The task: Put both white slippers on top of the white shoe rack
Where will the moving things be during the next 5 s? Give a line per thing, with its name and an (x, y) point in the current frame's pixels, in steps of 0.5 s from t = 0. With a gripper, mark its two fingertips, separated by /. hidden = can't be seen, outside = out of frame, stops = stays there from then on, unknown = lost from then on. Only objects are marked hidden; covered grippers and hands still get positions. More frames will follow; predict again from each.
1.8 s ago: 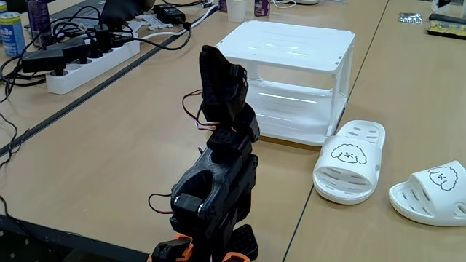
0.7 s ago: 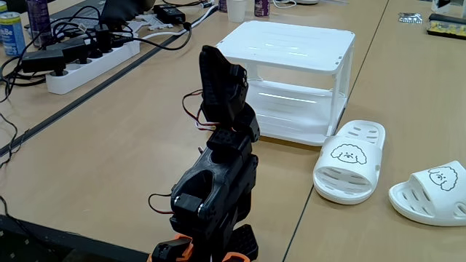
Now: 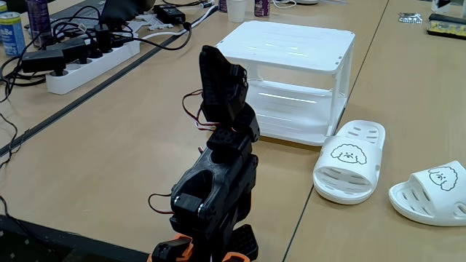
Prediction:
gripper: (207, 47)/(207, 45) (207, 47)/(207, 45) (207, 47)/(207, 45) (234, 14)/(234, 13) outside (359, 81)/(359, 82) (331, 137)/(331, 137) (333, 145)/(324, 156) (354, 160)/(345, 170) (356, 165)/(347, 175) (363, 154)/(354, 165)

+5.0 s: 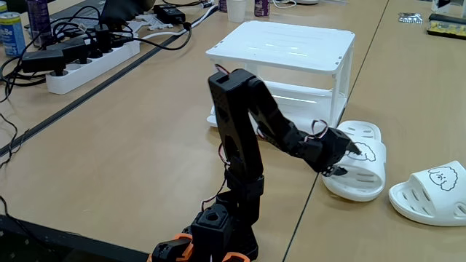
white slipper with dog print: (355, 160) (355, 158) (354, 155) (354, 154) (353, 154) (353, 154) (357, 146) (399, 77) (343, 33) (281, 2) (252, 10)
gripper: (363, 154)/(354, 165) (350, 136)/(344, 148) (338, 133)/(332, 145) (357, 143)/(350, 154) (347, 140)/(339, 151) (348, 140)/(341, 152) (351, 130)/(350, 131) (388, 60)/(388, 62) outside outside (252, 1)/(252, 2)

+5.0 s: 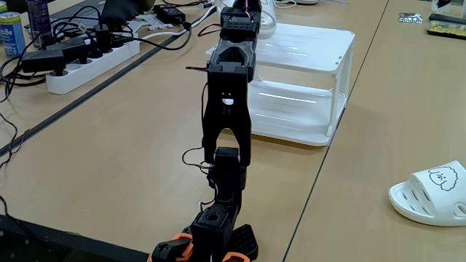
white slipper with dog print: (252, 10) (264, 17) (262, 17) (255, 22) (246, 30) (242, 33) stops
gripper: (252, 1)/(252, 2) (268, 8)/(268, 10) (269, 8)/(267, 15) (255, 6)/(253, 17) (237, 7)/(234, 17) (237, 22)/(234, 32) (241, 19)/(239, 29) (239, 24)/(238, 30) (224, 47)/(224, 48) stops

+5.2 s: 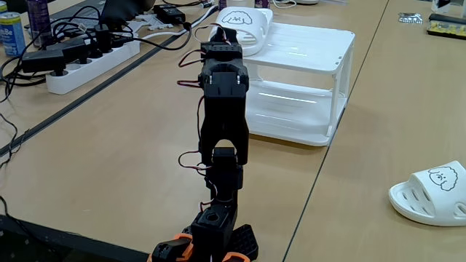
white slipper with dog print: (444, 196) (444, 196) (444, 196) (444, 196) (444, 196) (444, 196) (445, 196) (450, 184) (461, 134) (435, 53) (362, 15)
gripper: (224, 43)/(224, 44) (287, 35)/(286, 36) (417, 127)/(409, 138) (415, 155)/(408, 167) (409, 156)/(401, 167) (421, 165)/(413, 176) (445, 172)/(437, 183) (447, 172)/(445, 174) (459, 120)/(458, 122) (418, 24)/(417, 26) outside

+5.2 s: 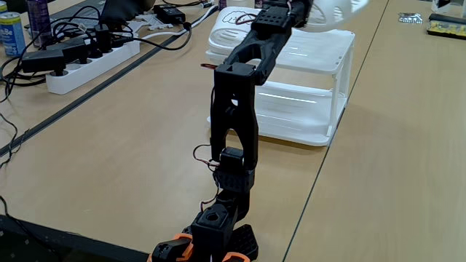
white slipper with dog print: (329, 5) (307, 12) (303, 24) (305, 29) (309, 36) (308, 39) (307, 41) stops
gripper: outside (293, 5)/(293, 7) (293, 6)/(290, 14) (296, 14)/(293, 24) (314, 22)/(311, 32) (311, 25)/(307, 35) (308, 30)/(304, 40) (320, 35)/(316, 45) (340, 47)/(340, 48) (338, 57)/(337, 58) (328, 55)/(328, 56)

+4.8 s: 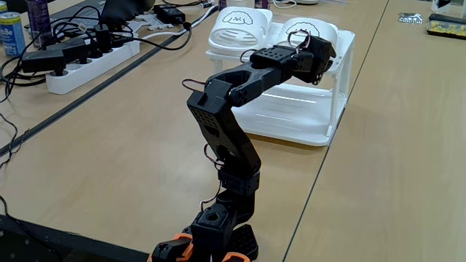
gripper: (335, 57)/(335, 58) (331, 55)/(331, 56) (314, 33)/(314, 34) (279, 61)/(278, 62) (278, 72)/(277, 73) (281, 62)/(281, 63) (284, 59)/(283, 60) (284, 59)/(283, 60) (284, 59)/(283, 60) (286, 56)/(286, 57) (281, 62)/(281, 63)

